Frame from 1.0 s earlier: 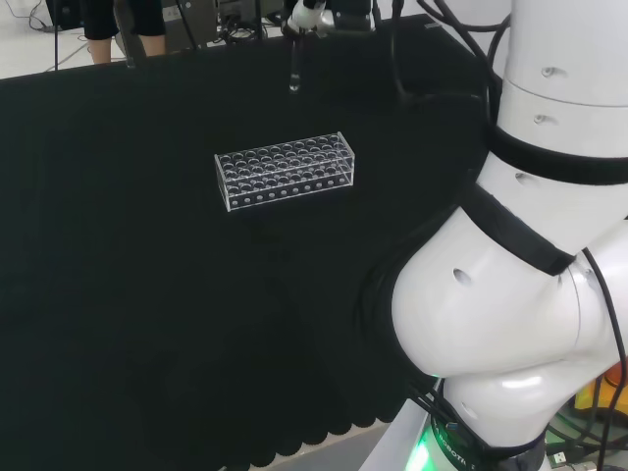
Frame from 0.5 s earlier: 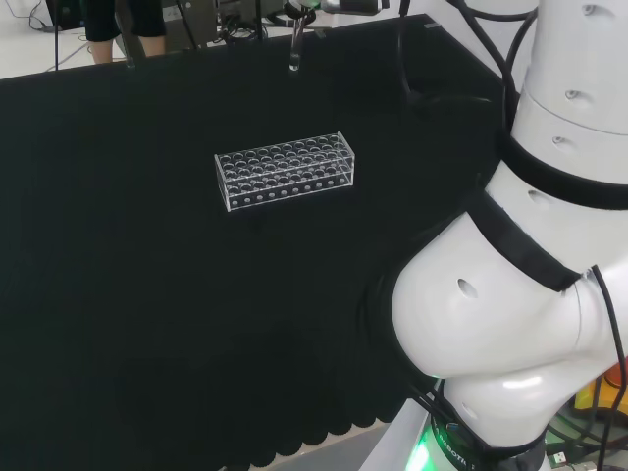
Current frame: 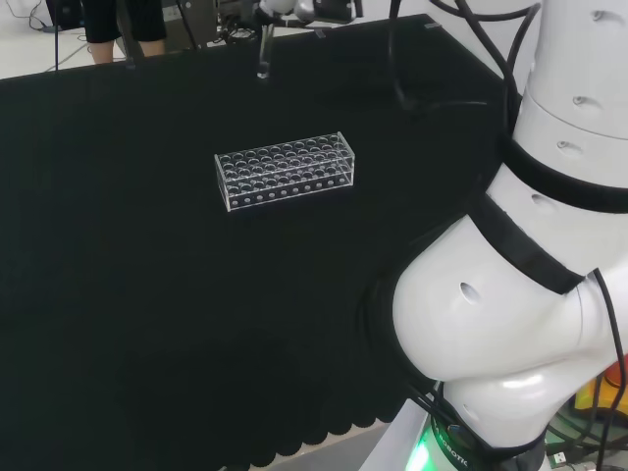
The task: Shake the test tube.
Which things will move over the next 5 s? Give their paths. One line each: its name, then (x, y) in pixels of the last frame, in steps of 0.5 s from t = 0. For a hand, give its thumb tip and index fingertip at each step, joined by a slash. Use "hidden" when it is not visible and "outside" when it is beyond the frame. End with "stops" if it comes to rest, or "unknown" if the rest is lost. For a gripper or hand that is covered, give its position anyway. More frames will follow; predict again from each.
clear test tube: (267, 45) (209, 42) (214, 46) (299, 55) (344, 45) (366, 38) (297, 45) (245, 51) (268, 52) (331, 49) (345, 50)
robot hand: (264, 19)/(273, 16) (209, 13)/(218, 12) (212, 18)/(221, 15) (293, 28)/(302, 25) (336, 20)/(346, 16) (358, 15)/(367, 10) (291, 20)/(301, 16) (241, 24)/(250, 21) (262, 27)/(272, 23) (323, 24)/(334, 20) (338, 26)/(348, 22)

